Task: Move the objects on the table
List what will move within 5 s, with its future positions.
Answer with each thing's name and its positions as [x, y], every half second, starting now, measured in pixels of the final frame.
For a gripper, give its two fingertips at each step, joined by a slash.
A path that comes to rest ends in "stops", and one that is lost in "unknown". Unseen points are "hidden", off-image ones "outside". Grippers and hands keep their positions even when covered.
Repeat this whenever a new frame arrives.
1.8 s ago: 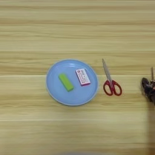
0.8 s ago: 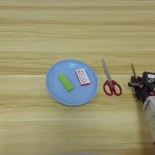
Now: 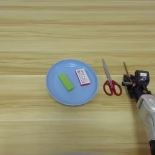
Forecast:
black robot gripper: [124, 75]/[131, 74] [119, 74]/[135, 72] [117, 75]/[138, 72] [115, 75]/[140, 72] [116, 75]/[141, 72] [116, 69]/[142, 68] [101, 67]/[126, 63] [83, 67]/[105, 58] [71, 72]/[92, 62] [59, 78]/[79, 66] [53, 81]/[71, 69]

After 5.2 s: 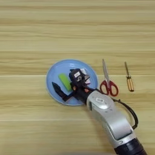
green eraser: [66, 82] [66, 82] [66, 82] [66, 82] [66, 82] [66, 82] [67, 82] [68, 82] [70, 81] [72, 75] [83, 70]
black robot gripper: [52, 82]/[70, 70] [54, 84]/[72, 72] [54, 84]/[72, 72] [54, 85]/[72, 73] [54, 84]/[71, 73] [56, 84]/[71, 74] [59, 82]/[70, 76] [61, 81]/[68, 77] [64, 80]/[71, 76] [67, 75]/[74, 71] [77, 69]/[84, 65]

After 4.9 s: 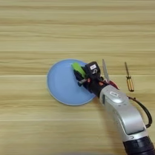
green eraser: [79, 71] [96, 66] [111, 65] [128, 65] [138, 68] [141, 74] [143, 77] [144, 77] stops
black robot gripper: [74, 70]/[81, 66] [90, 64]/[98, 62] [105, 64]/[114, 62] [123, 63]/[131, 63] [133, 66]/[142, 66] [135, 71]/[144, 71] [137, 74]/[146, 74] [138, 74]/[149, 73] [135, 74]/[152, 73] [131, 74]/[154, 72] [131, 68]/[154, 67]

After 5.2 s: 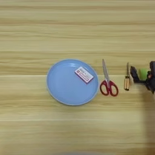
white and pink staple box: [84, 75] [84, 75] [84, 75] [84, 75] [84, 75] [84, 75] [84, 75] [84, 76] [81, 77] stops
black robot gripper: [131, 66]/[154, 65] [113, 60]/[137, 55] [95, 62]/[116, 54] [81, 68]/[101, 57] [72, 75]/[91, 63] [71, 80]/[89, 68] [69, 80]/[87, 69] [68, 81]/[86, 70] [64, 84]/[82, 72] [68, 79]/[86, 68] [69, 78]/[87, 68]

